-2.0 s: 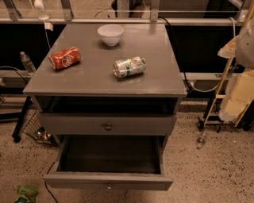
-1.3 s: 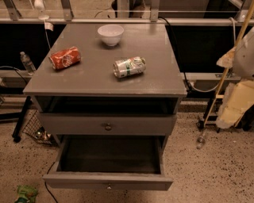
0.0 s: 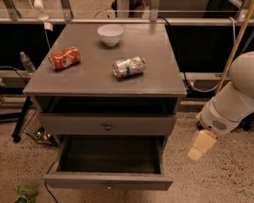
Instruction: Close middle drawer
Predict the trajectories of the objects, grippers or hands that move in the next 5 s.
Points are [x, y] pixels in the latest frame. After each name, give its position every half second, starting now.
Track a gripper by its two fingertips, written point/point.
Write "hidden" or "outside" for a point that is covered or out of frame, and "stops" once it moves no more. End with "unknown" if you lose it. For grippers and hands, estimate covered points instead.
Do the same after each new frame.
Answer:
robot gripper: [190, 160]/[197, 117] [185, 169]/[197, 130] [173, 184]/[190, 149] [163, 192]/[182, 161] [160, 195]/[179, 165] [153, 199]/[174, 173] [148, 201]/[172, 179] [147, 201]/[173, 182] [144, 201]/[176, 187] [138, 201]/[171, 193] [131, 201]/[167, 198]

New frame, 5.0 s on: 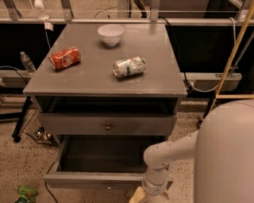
gray drawer with round knob: [110, 162] [110, 162] [110, 162] [110, 162] [110, 162] [110, 161] [110, 158] [110, 157] [110, 153] [110, 150] [110, 146]
robot gripper: [131, 201]/[167, 198] [136, 201]/[156, 201] [141, 201]/[148, 201] [140, 201]/[139, 198] [137, 201]/[134, 193] [133, 195]/[131, 187] [130, 189]/[129, 181] [128, 187]/[128, 179] [122, 179]/[122, 172] [118, 171]/[117, 166] [115, 165]/[114, 159]

